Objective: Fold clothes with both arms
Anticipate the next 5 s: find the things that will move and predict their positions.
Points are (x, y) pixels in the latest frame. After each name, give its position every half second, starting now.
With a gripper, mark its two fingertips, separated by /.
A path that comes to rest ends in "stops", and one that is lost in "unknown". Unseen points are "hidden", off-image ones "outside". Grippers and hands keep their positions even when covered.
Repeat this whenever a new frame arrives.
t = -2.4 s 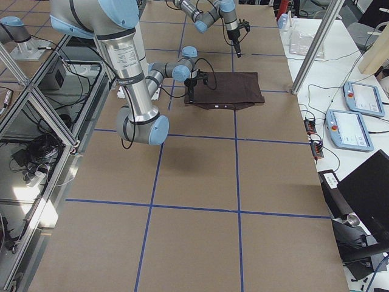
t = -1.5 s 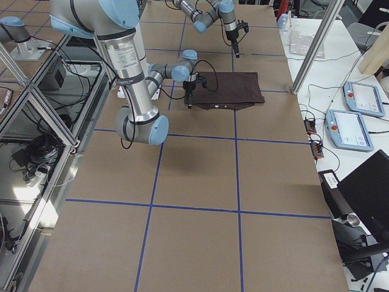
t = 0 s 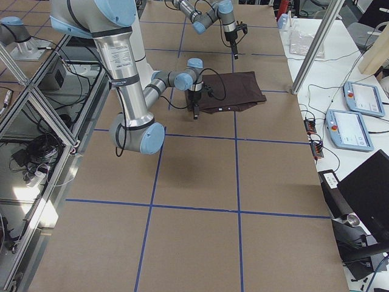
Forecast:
robot's left gripper: (235, 53)/(237, 59) (235, 53)/(236, 59) (234, 52)/(236, 58) (234, 52)/(235, 58) (214, 62)/(217, 68) (191, 69)/(195, 75) (182, 74)/(185, 81) (182, 76)/(185, 82) (183, 79)/(184, 81) (184, 78)/(184, 78) (185, 74)/(185, 74)
robot's right gripper: (193, 111)/(195, 119) (199, 115)/(202, 123) (213, 101)/(216, 110) (224, 95)/(228, 103) (222, 89)/(225, 99) (221, 87)/(225, 98) (222, 88)/(225, 98) (223, 88)/(226, 98) (223, 88)/(226, 99) (222, 89)/(225, 100) (209, 90)/(207, 101)

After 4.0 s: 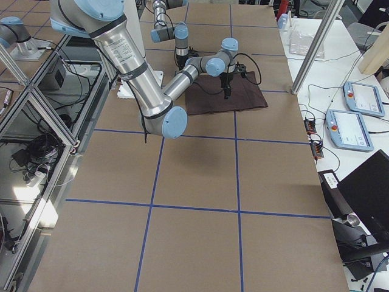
robot's left gripper: (183, 79)/(184, 81) (184, 77)/(184, 78) (186, 74)/(186, 74) stops
robot's right gripper: (223, 88)/(226, 99) (222, 89)/(224, 100) (208, 91)/(205, 101) (193, 95)/(186, 104) (188, 99)/(180, 107) (191, 100)/(183, 108) (191, 103)/(183, 111) (191, 103)/(183, 111) (191, 102)/(183, 110) (191, 103)/(185, 109) (191, 103)/(187, 108)

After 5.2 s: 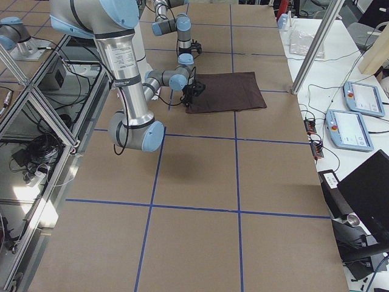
dark brown T-shirt: (224, 92) (224, 92) (223, 91) (222, 90) (220, 89) (220, 89) (224, 89) (229, 90) (232, 91) stops
robot's left gripper: (187, 74)/(187, 74) (187, 74)/(187, 74) (186, 70)/(186, 70) (178, 63)/(178, 63) (177, 61)/(177, 61) (200, 57)/(200, 57) (218, 63)/(219, 63) (235, 66)/(235, 66) (258, 55)/(261, 59) (252, 47)/(255, 52) (244, 25)/(242, 30)
robot's right gripper: (191, 103)/(187, 107) (191, 103)/(190, 103) (190, 97)/(189, 98) (179, 88)/(179, 88) (184, 88)/(183, 89) (207, 86)/(207, 87) (224, 87)/(223, 88) (239, 92)/(239, 93) (259, 92)/(256, 98) (267, 92)/(263, 103) (264, 116)/(266, 129)

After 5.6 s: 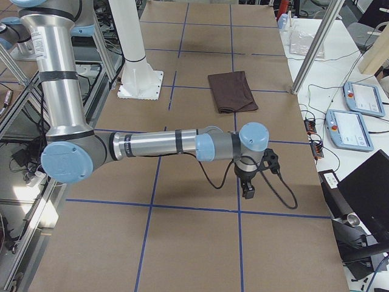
robot's right gripper: (239, 173)/(246, 193) (212, 189)/(217, 211) (210, 188)/(213, 211) (210, 187)/(212, 209) (207, 187)/(208, 209) (212, 179)/(210, 201) (212, 177)/(210, 198) stops

